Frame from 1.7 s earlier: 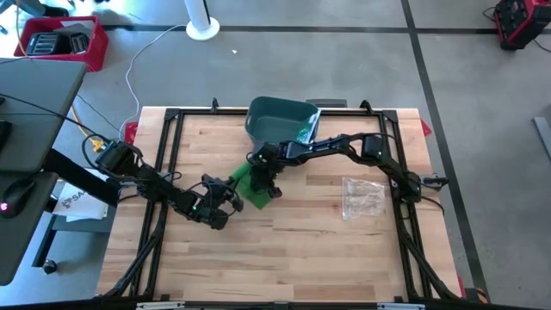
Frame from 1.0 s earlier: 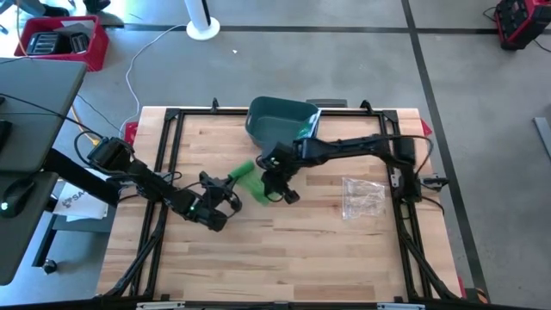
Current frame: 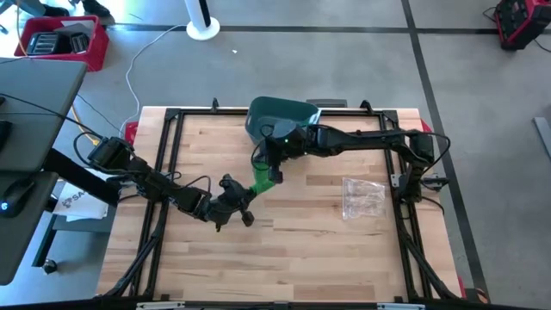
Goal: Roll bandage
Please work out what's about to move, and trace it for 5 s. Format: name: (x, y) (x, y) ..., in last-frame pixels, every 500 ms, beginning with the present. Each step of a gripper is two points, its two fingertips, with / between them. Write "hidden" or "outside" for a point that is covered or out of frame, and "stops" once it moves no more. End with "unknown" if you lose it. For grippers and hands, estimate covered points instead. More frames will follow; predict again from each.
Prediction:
green elastic bandage: (263, 179) (264, 184) (268, 189) (272, 195) (276, 201) (280, 193) (283, 176) (284, 175) (285, 174) (285, 167) (286, 180)
robot's left gripper: (259, 192)/(259, 193) (260, 194)/(260, 195) (261, 206)/(261, 206) (262, 209)/(262, 209) (264, 213)/(264, 214) (266, 201)/(266, 201) (271, 183)/(271, 183) (274, 183)/(274, 184) (274, 183)/(274, 184) (274, 183)/(274, 183) (275, 200)/(275, 201)
robot's right gripper: (254, 158)/(254, 158) (252, 167)/(252, 167) (255, 180)/(254, 174) (264, 186)/(261, 180) (265, 169)/(265, 160) (316, 192)/(311, 184) (304, 204)/(300, 195) (298, 197)/(294, 188) (287, 184)/(284, 178) (285, 169)/(285, 169) (281, 144)/(281, 144)

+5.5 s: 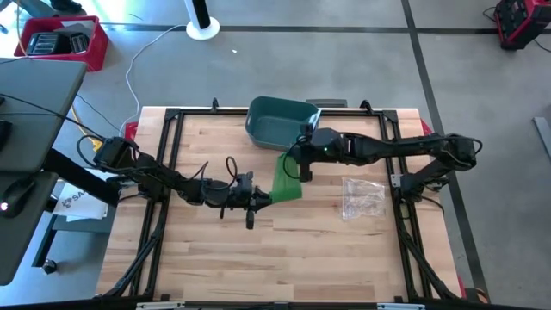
green elastic bandage: (287, 182) (287, 182) (287, 182) (287, 183) (287, 187) (288, 199) (284, 195) (281, 192) (280, 190) (280, 192) (277, 197)
robot's right gripper: (283, 152)/(283, 152) (284, 151)/(285, 143) (280, 146)/(280, 138) (279, 152)/(278, 144) (279, 163)/(277, 154) (284, 150)/(283, 141) (309, 154)/(308, 144) (303, 187)/(300, 176) (296, 190)/(293, 179) (300, 196)/(297, 184) (286, 194)/(285, 186)

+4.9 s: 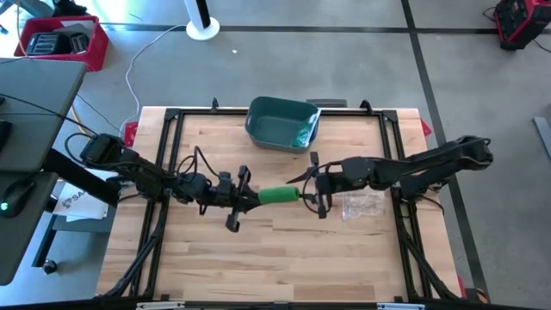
green elastic bandage: (279, 195) (268, 204) (268, 200) (273, 193) (272, 191) (273, 189) (274, 188) (275, 189) (278, 189) (292, 176) (303, 178)
robot's left gripper: (269, 200)/(269, 201) (258, 211)/(258, 212) (255, 207)/(255, 208) (262, 199)/(262, 199) (262, 199)/(262, 200) (263, 199)/(263, 200) (264, 195)/(264, 195) (265, 195)/(265, 196) (266, 195)/(266, 197) (252, 181)/(253, 186) (274, 192)/(274, 198)
robot's right gripper: (288, 194)/(287, 183) (285, 195)/(285, 195) (288, 207)/(288, 207) (287, 206)/(287, 206) (295, 187)/(295, 178) (304, 196)/(303, 183) (292, 195)/(292, 183) (289, 199)/(288, 187) (288, 197)/(287, 196) (306, 176)/(306, 175) (316, 176)/(316, 176)

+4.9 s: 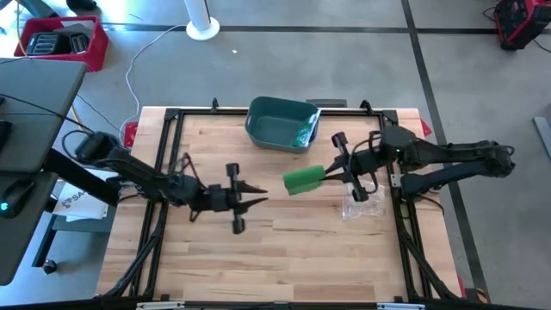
green elastic bandage: (304, 179) (297, 172) (297, 169) (297, 168) (296, 167) (292, 162) (285, 155) (284, 161) (287, 169) (291, 174) (287, 176)
robot's left gripper: (266, 193)/(266, 198) (280, 177)/(284, 187) (276, 176)/(281, 186) (279, 176)/(283, 185) (281, 173)/(285, 182) (286, 167)/(289, 176) (276, 160)/(276, 161) (277, 171)/(277, 172) (278, 177)/(279, 177) (284, 181)/(285, 182) (273, 175)/(274, 176)
robot's right gripper: (320, 178)/(320, 178) (310, 173)/(310, 173) (311, 171)/(311, 171) (310, 168)/(310, 168) (310, 167)/(310, 167) (310, 169)/(310, 168) (308, 168)/(307, 159) (287, 180)/(286, 168) (299, 172)/(298, 158) (290, 180)/(289, 171) (289, 199)/(289, 199)

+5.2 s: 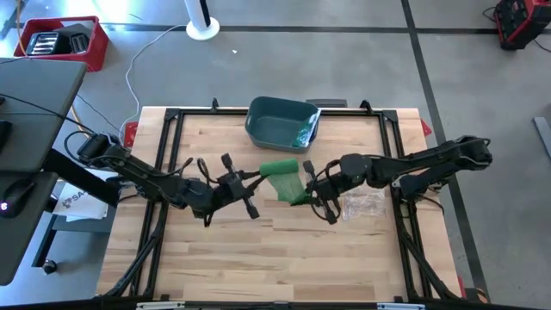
green elastic bandage: (283, 177) (292, 173) (293, 182) (293, 188) (292, 189) (294, 193) (294, 194) (294, 194) (295, 199) (295, 205) (296, 200)
robot's left gripper: (269, 169)/(270, 170) (282, 177)/(282, 178) (290, 189)/(290, 190) (286, 202)/(286, 203) (285, 199)/(285, 200) (288, 202)/(289, 203) (288, 206)/(289, 207) (288, 205)/(288, 206) (287, 208)/(287, 209) (287, 208)/(287, 209) (288, 204)/(288, 205)
robot's right gripper: (291, 206)/(291, 206) (285, 181)/(285, 181) (287, 177)/(287, 177) (289, 189)/(289, 185) (279, 185)/(282, 176) (287, 178)/(289, 170) (282, 189)/(282, 179) (282, 187)/(281, 178) (294, 191)/(293, 185) (294, 184)/(294, 183) (309, 184)/(308, 182)

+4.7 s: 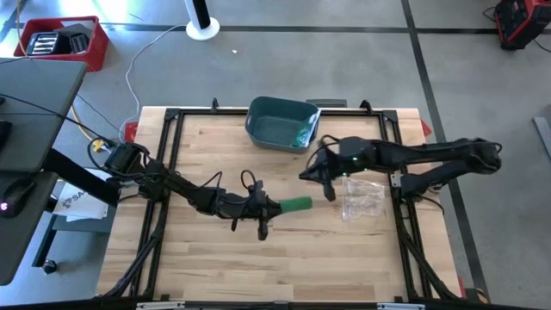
green elastic bandage: (295, 205) (297, 197) (297, 195) (297, 196) (301, 201) (273, 192) stops
clear plastic wrapper: (363, 199) (363, 199) (363, 199) (363, 199) (363, 199) (363, 199) (363, 199) (363, 199) (361, 197) (358, 195) (355, 192)
robot's left gripper: (287, 208)/(287, 209) (289, 201)/(289, 201) (290, 199)/(290, 199) (289, 199)/(289, 199) (273, 191)/(274, 194) (250, 177)/(253, 181) (249, 178)/(251, 182) (249, 183)/(251, 186) (248, 173)/(251, 176) (251, 175)/(254, 178) (266, 181)/(269, 185)
robot's right gripper: (299, 178)/(299, 177) (310, 188)/(310, 186) (297, 205)/(294, 189) (294, 205)/(291, 193) (299, 205)/(298, 200) (271, 199)/(269, 193) (272, 190)/(270, 180) (318, 197)/(316, 187) (345, 215)/(344, 204) (345, 217)/(344, 206) (330, 209)/(330, 209)

